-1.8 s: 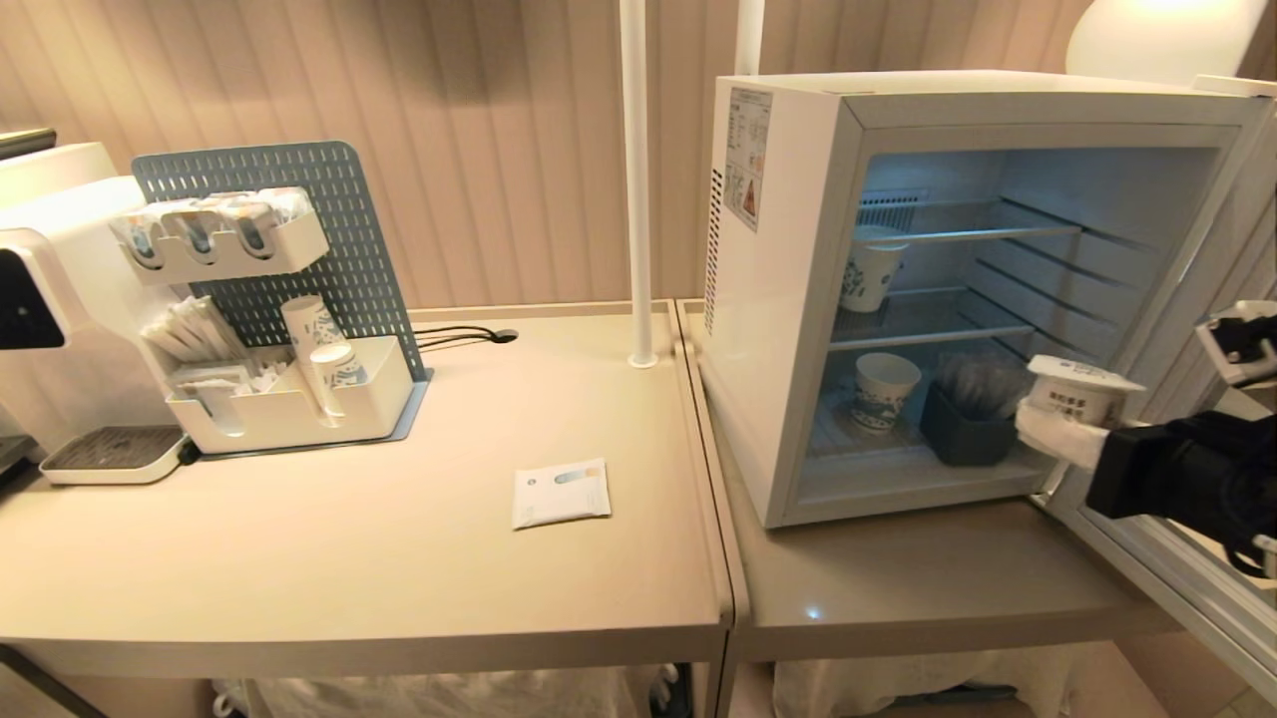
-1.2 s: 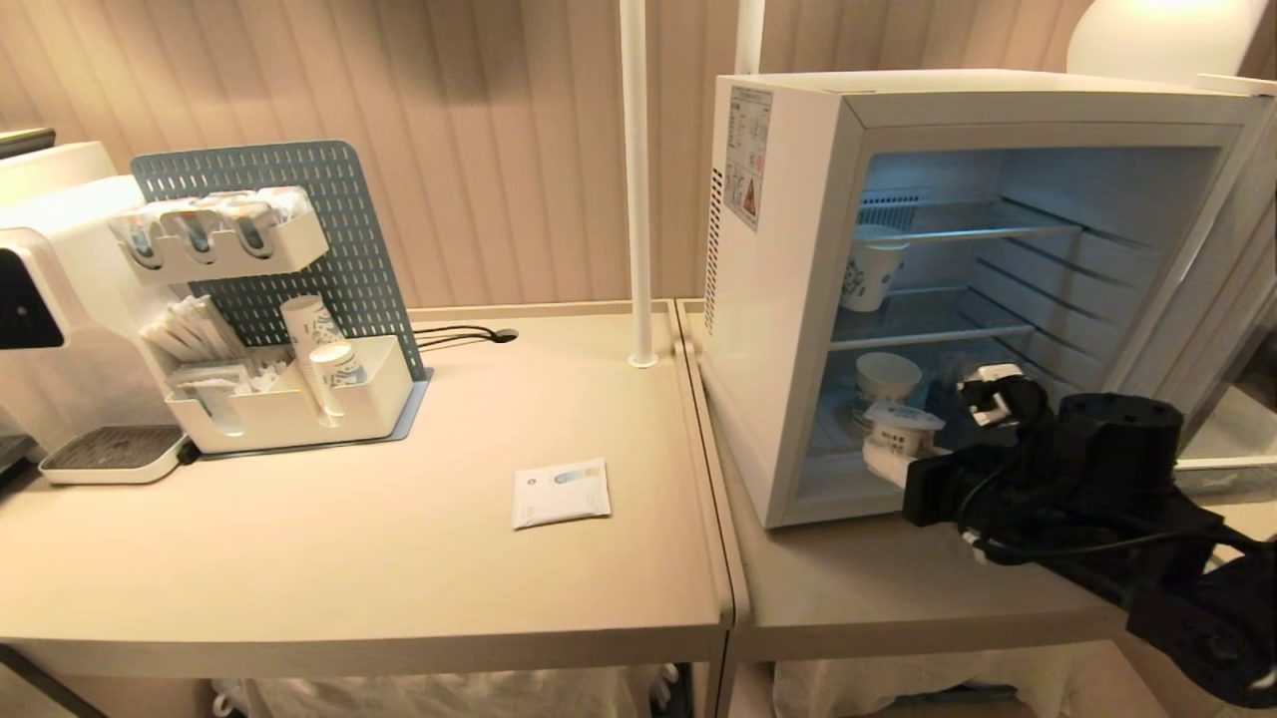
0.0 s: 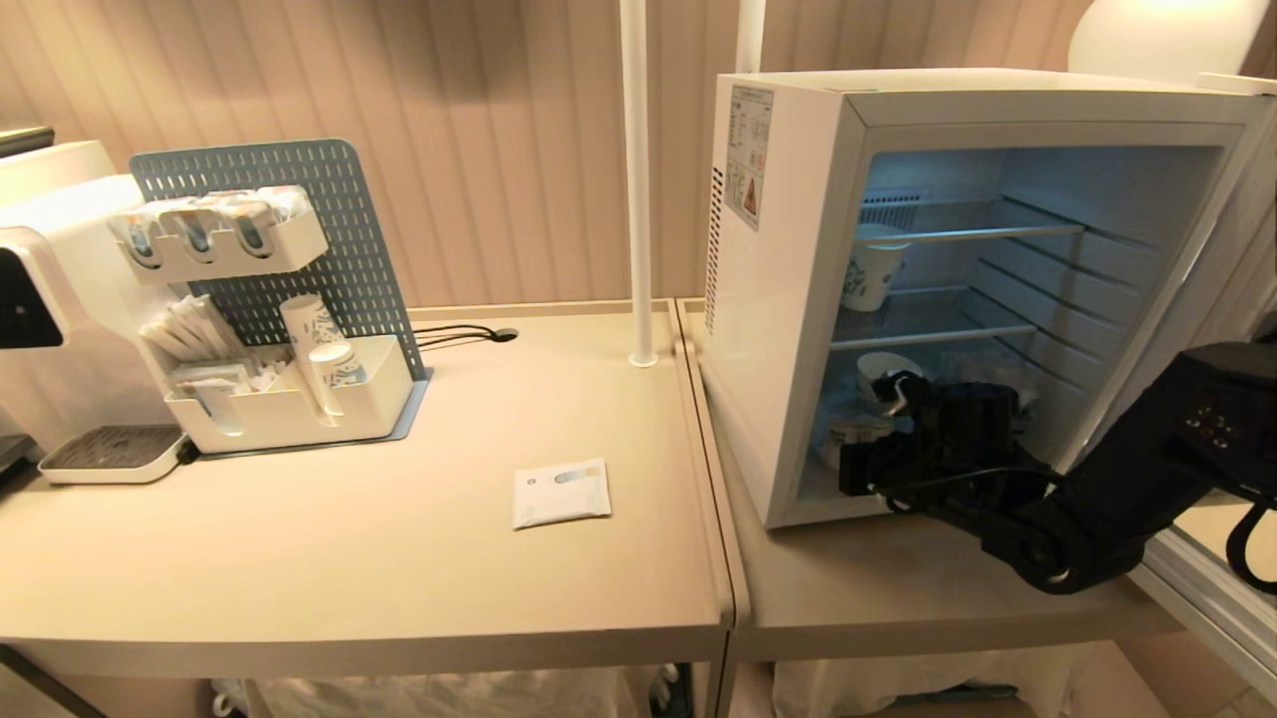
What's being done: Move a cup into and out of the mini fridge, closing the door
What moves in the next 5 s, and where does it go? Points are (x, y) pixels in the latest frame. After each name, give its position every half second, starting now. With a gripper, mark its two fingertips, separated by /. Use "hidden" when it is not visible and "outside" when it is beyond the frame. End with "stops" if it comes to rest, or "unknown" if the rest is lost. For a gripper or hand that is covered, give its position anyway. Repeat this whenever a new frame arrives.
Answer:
robot's right gripper: (829, 452)/(853, 449) (808, 448)/(831, 445) (798, 437)/(820, 434) (808, 438)/(831, 436) (816, 438)/(839, 436) (800, 439)/(851, 435) (806, 459)/(872, 451) (847, 472)/(927, 462) (992, 460)/(1047, 455) outside outside

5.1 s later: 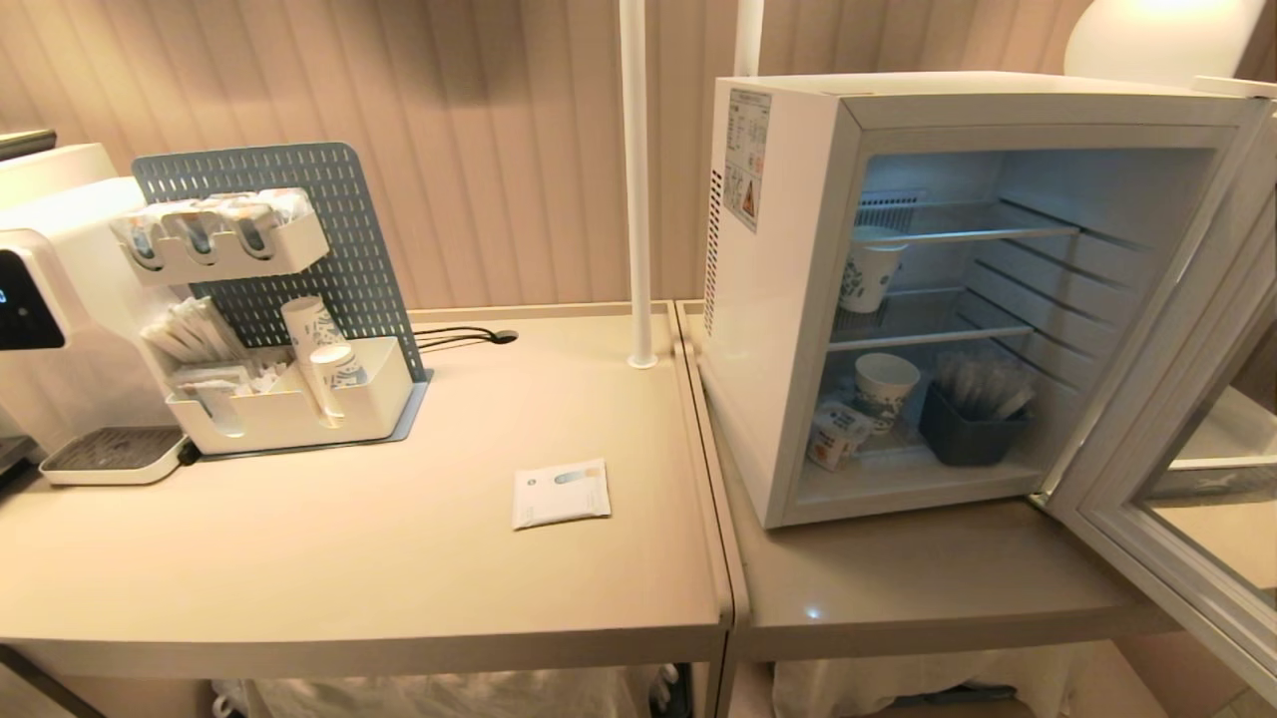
small white sealed yogurt cup: (840, 433) (840, 433) (830, 418) (819, 403) (808, 387) (798, 369) (750, 367) (685, 369) (622, 369) (570, 371) (567, 371)
mini fridge glass door: (1237, 379) (1237, 379) (1222, 371) (1206, 363) (1189, 355) (1166, 342) (1126, 339) (1069, 339) (1004, 340) (935, 343) (930, 343)

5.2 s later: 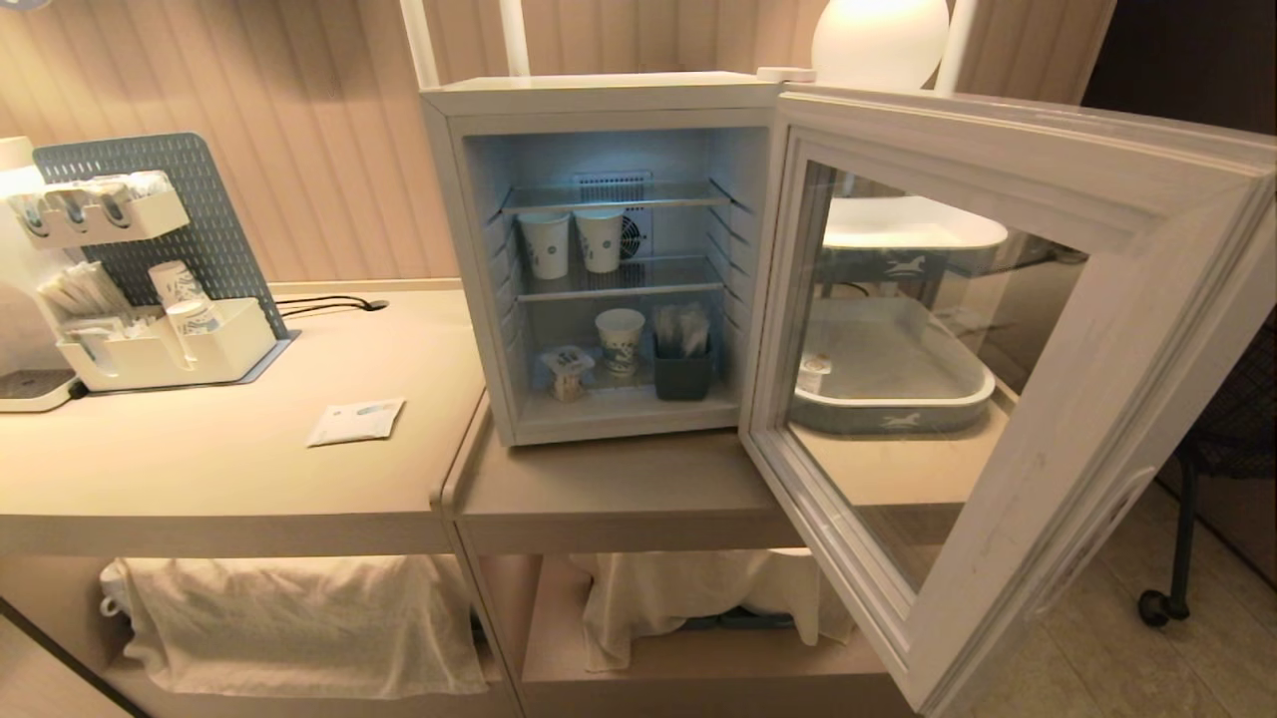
mini fridge glass door: (930, 343) (930, 343) (919, 346) (800, 366) (652, 323) (621, 291) stops
robot's right gripper: outside (1123, 388)/(1124, 389) (990, 388)/(989, 389) (825, 297)/(826, 298) (752, 209)/(754, 211) (674, 276)/(676, 276) (681, 321)/(684, 321) (883, 243)/(886, 242) outside outside outside

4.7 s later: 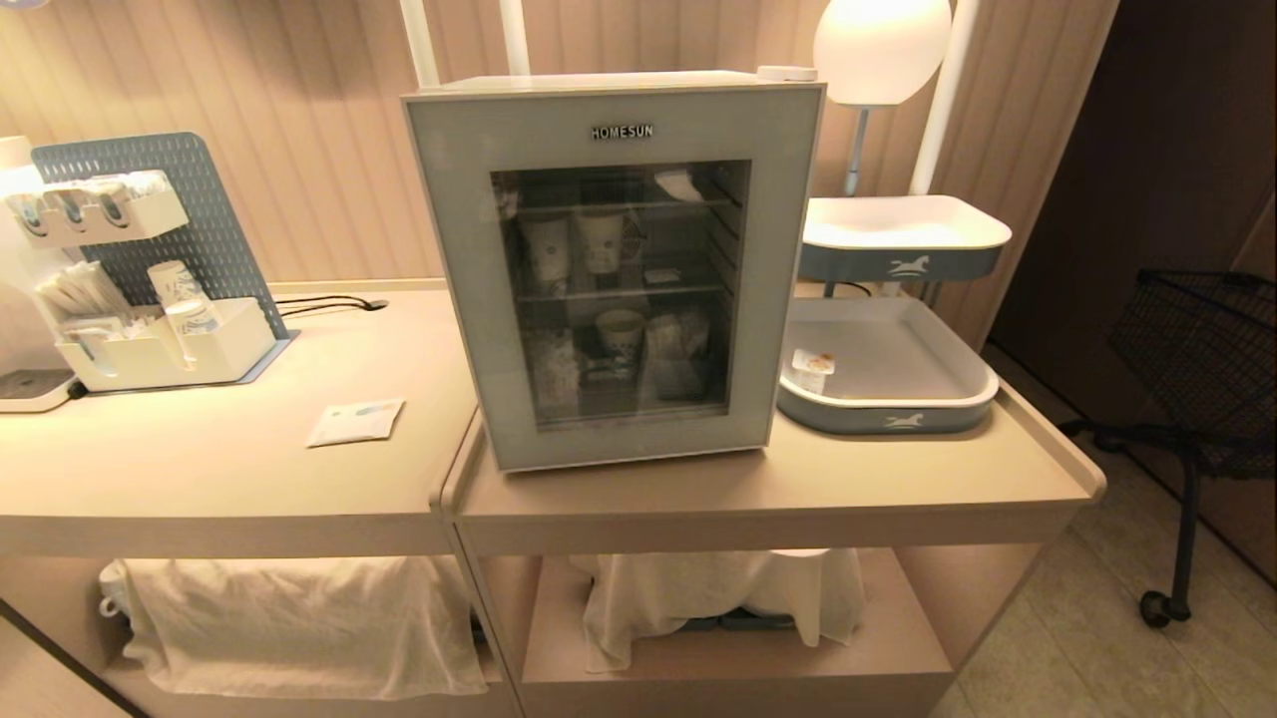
small white sealed yogurt cup: (567, 371) (567, 371) (566, 373) (563, 389) (561, 404) (559, 415) stops
mini fridge glass door: (623, 281) (623, 283) (622, 287) (622, 298) (621, 310) stops
robot's left gripper: outside outside outside outside outside outside (263, 383)/(309, 362) (379, 404)/(389, 405) (389, 385)/(398, 392) (417, 383)/(418, 383) (412, 382)/(422, 385)

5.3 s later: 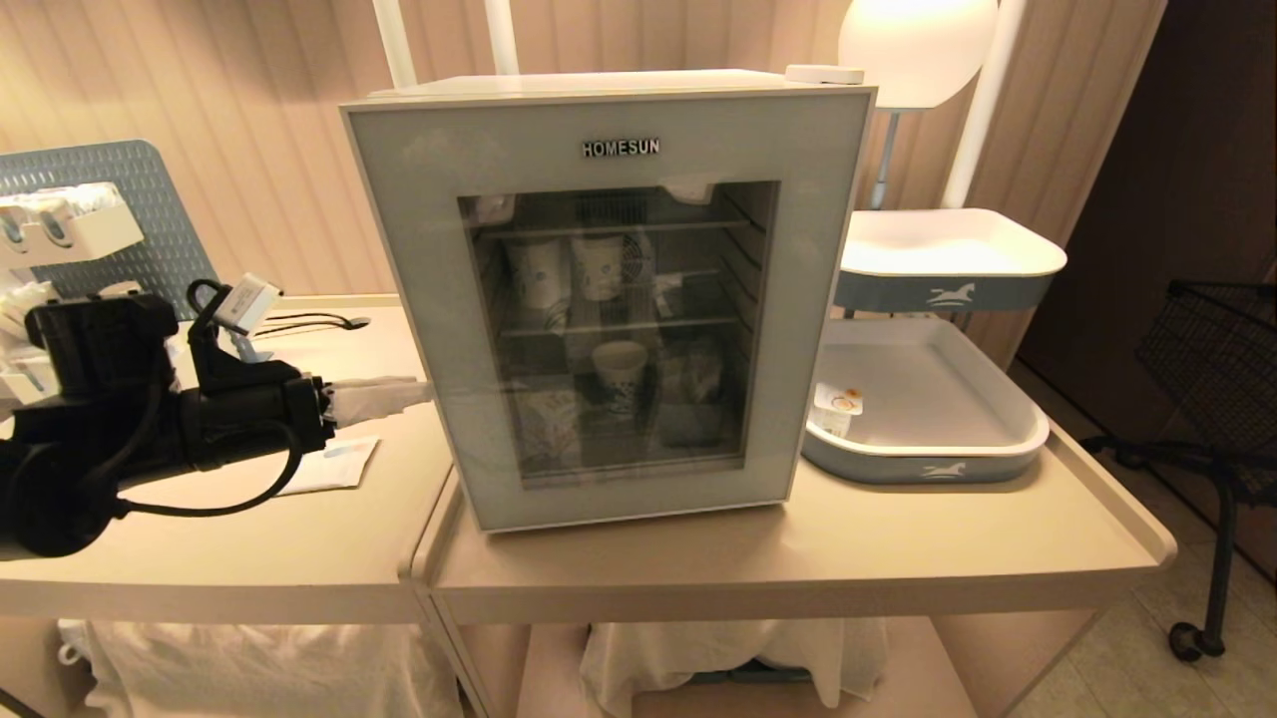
mini fridge glass door: (620, 317) (623, 317) (626, 317) (625, 323) (622, 333) (623, 351) (630, 368) (701, 385) (816, 406) (925, 422) (980, 419)
robot's left gripper: (409, 375)/(425, 382) (418, 361)/(439, 372) (451, 365)/(473, 378) (465, 372)/(485, 390) (458, 390)/(470, 413) (414, 428)/(416, 461) (389, 433)/(390, 433) (517, 476)/(518, 477) (619, 559)/(620, 562) (672, 634)/(673, 639) (686, 618)/(688, 623)

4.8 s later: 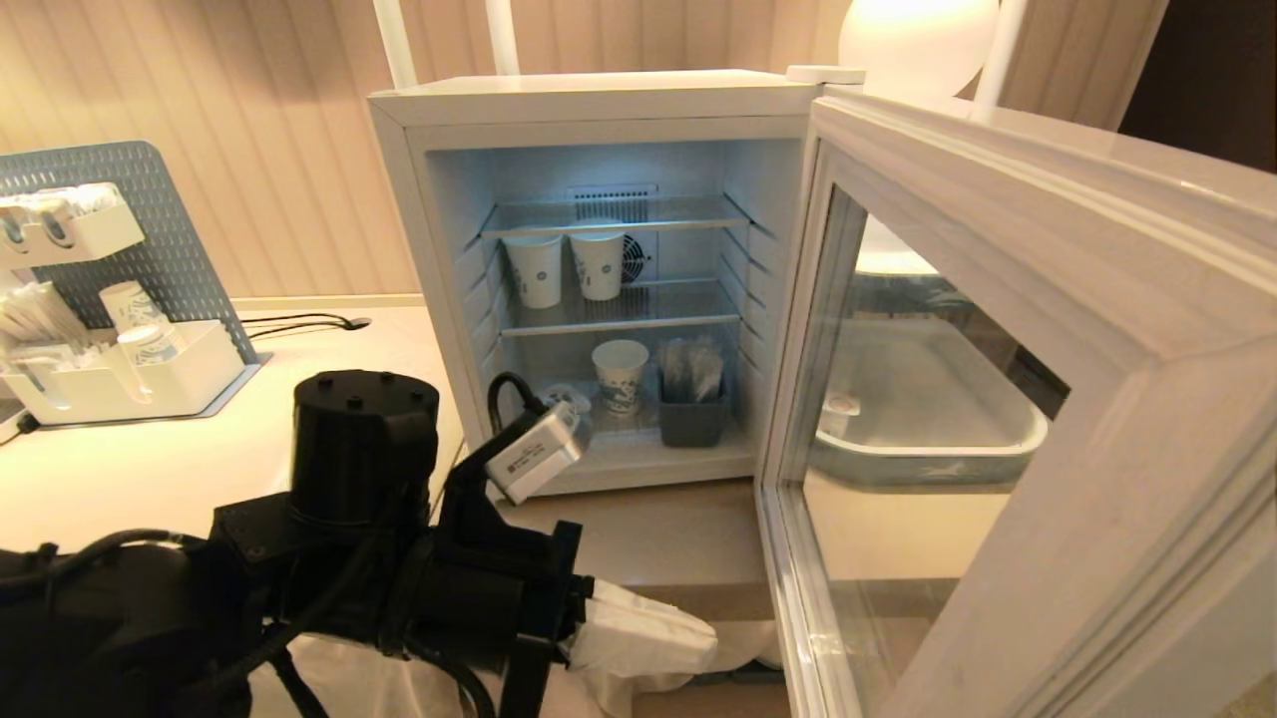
small white sealed yogurt cup: (559, 415) (559, 415) (559, 415) (559, 415) (559, 415) (559, 413) (562, 395) (566, 367) (588, 358) (646, 356) (682, 355)
mini fridge glass door: (978, 419) (984, 419) (984, 419) (984, 419) (984, 419) (982, 417) (943, 401) (877, 371) (895, 355) (992, 352) (1032, 347)
robot's left gripper: (712, 639)/(713, 644) (523, 431)/(526, 434) outside outside outside outside stops

